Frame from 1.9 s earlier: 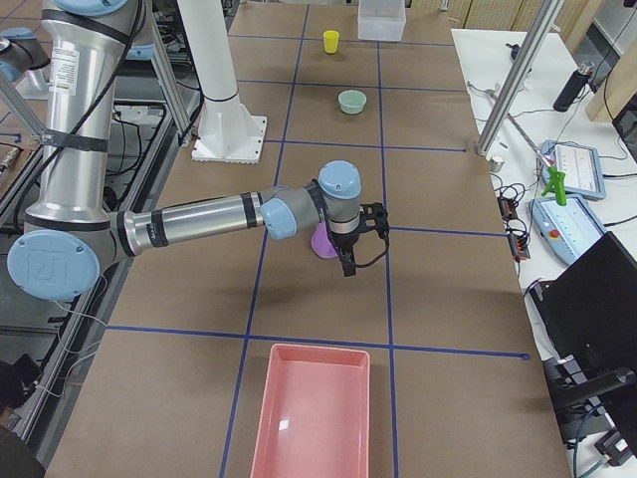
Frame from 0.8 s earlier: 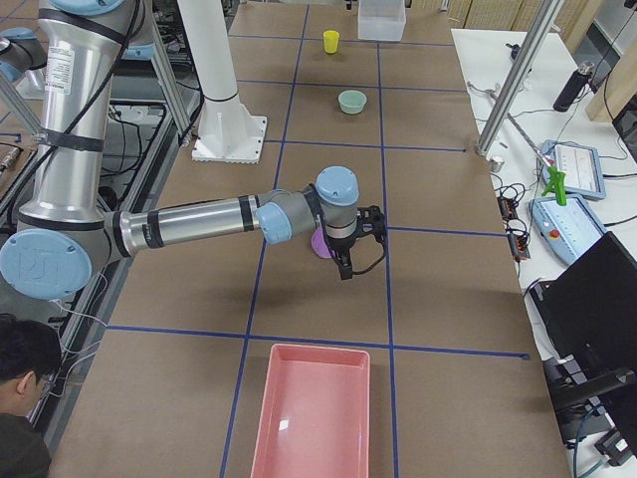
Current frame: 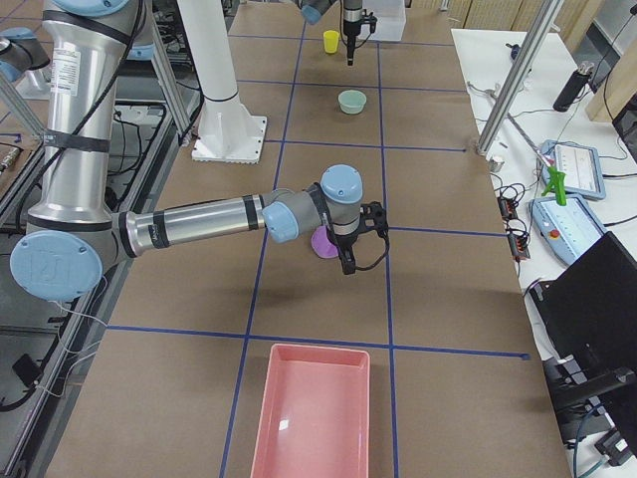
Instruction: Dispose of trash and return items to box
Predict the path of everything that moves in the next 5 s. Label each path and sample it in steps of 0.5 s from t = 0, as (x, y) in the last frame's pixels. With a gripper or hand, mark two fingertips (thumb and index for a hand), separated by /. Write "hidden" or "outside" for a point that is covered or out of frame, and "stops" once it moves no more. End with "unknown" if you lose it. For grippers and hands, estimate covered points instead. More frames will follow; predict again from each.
purple cloth: (333, 235) (333, 235) (333, 235) (333, 235) (333, 235) (333, 235) (333, 235) (333, 235) (333, 235) (348, 234) (362, 234)
pale green bowl: (352, 102) (352, 102) (352, 102) (353, 100) (353, 98) (358, 85) (372, 47) (373, 24) (374, 1) stops
hand on the left: outside outside (14, 442)/(20, 425) (17, 423)/(21, 414) (20, 398)/(23, 399) (22, 381)/(23, 388) (18, 383)/(21, 385) (18, 379)/(22, 383) (18, 374)/(23, 380) stops
hand on the right: outside outside (14, 445)/(18, 436) (20, 429)/(25, 420) (27, 410)/(35, 400) (31, 393)/(44, 382) (25, 388)/(50, 373) (23, 392)/(47, 373) (21, 396)/(44, 373) (28, 387)/(46, 375) (36, 379)/(48, 376)
robot's left gripper: (349, 57)/(348, 67) (346, 81)/(346, 91) (348, 88)/(347, 97) (347, 95)/(347, 100) (346, 99)/(346, 100) (356, 84)/(356, 84) (368, 42)/(368, 43) (375, 13)/(375, 13) outside stops
robot's right gripper: (339, 242)/(347, 271) (340, 242)/(348, 270) (339, 242)/(347, 270) (339, 243)/(347, 271) (339, 243)/(348, 271) (345, 232)/(351, 259) (345, 202)/(346, 227) (335, 202)/(336, 224) (336, 214)/(336, 217) (345, 217)/(345, 217) (367, 214)/(367, 214)

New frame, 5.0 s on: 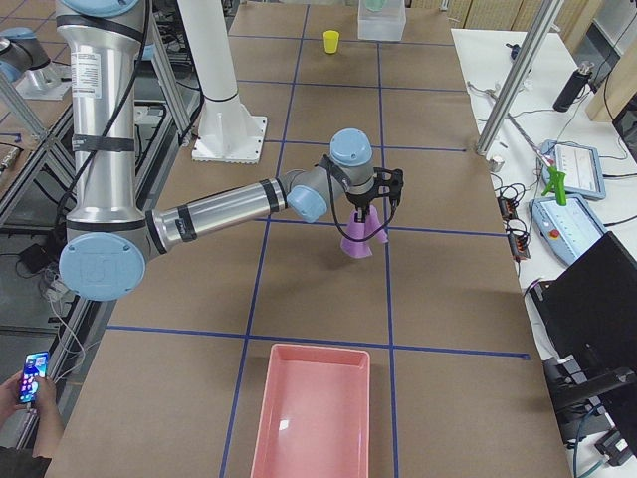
purple cloth: (362, 233) (363, 258) (350, 311) (306, 368) (260, 411) (228, 441) stops
hand on the right: (36, 378)/(48, 376) (30, 387)/(48, 378) (22, 393)/(45, 378) (23, 391)/(44, 379) (26, 388)/(45, 381) (31, 384)/(46, 381) (35, 380)/(47, 381) stops
robot's left gripper: outside outside outside (371, 3)/(373, 11) (347, 19)/(350, 25) (336, 35)/(340, 43) (330, 37)/(334, 46) (329, 41)/(332, 47) (330, 46)/(330, 47) (351, 28)/(351, 28) outside
robot's right gripper: (366, 214)/(366, 214) (373, 225)/(373, 226) (358, 290)/(358, 291) (285, 401)/(285, 402) (242, 427)/(242, 434) (240, 415)/(244, 454) (241, 408)/(246, 456) (280, 364)/(286, 408) (330, 284)/(335, 321) (359, 247)/(363, 280) (360, 224)/(363, 254)

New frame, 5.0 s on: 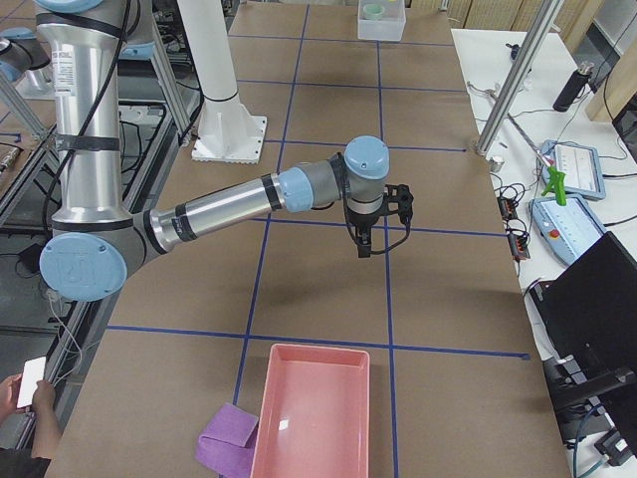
hand on the right: (38, 381)/(46, 381) (33, 387)/(45, 381) (27, 393)/(45, 381) (22, 398)/(45, 381) (25, 394)/(47, 381) (28, 387)/(47, 380) (32, 380)/(46, 377) (31, 383)/(45, 376) stops
robot's left gripper: outside (390, 7)/(390, 7) (380, 25)/(380, 25) (375, 27)/(375, 27) (375, 22)/(376, 26) (379, 8)/(381, 17) outside/(386, 3) (363, 3)/(364, 11) (356, 6)/(357, 14) stops
robot's right gripper: (360, 224)/(363, 255) (357, 217)/(360, 247) (355, 213)/(358, 242) (356, 213)/(358, 241) (356, 213)/(358, 242) (356, 214)/(358, 242) (355, 212)/(358, 241) (348, 213)/(350, 241) (345, 205)/(349, 234) (342, 211)/(344, 240) (341, 218)/(342, 247)

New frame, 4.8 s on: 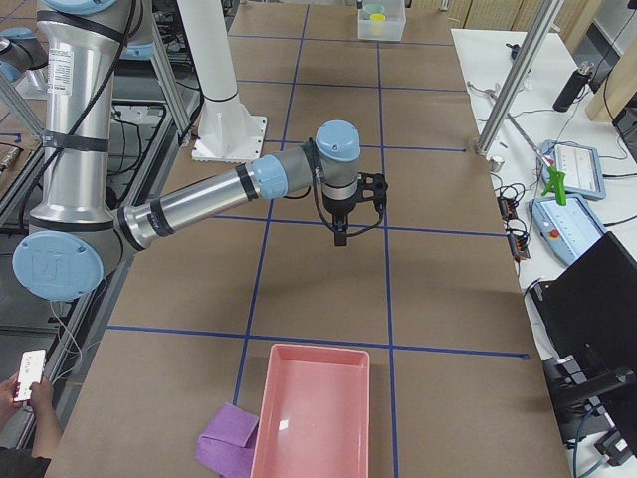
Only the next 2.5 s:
robot's left gripper: (357, 6)/(357, 13) (355, 5)/(355, 11) (354, 3)/(353, 10) outside/(352, 5) outside/(345, 4) outside/(345, 6)
robot's right gripper: (340, 215)/(341, 244) (347, 216)/(348, 246) (353, 212)/(355, 241) (350, 207)/(353, 237) (347, 207)/(351, 236) (345, 218)/(348, 247)

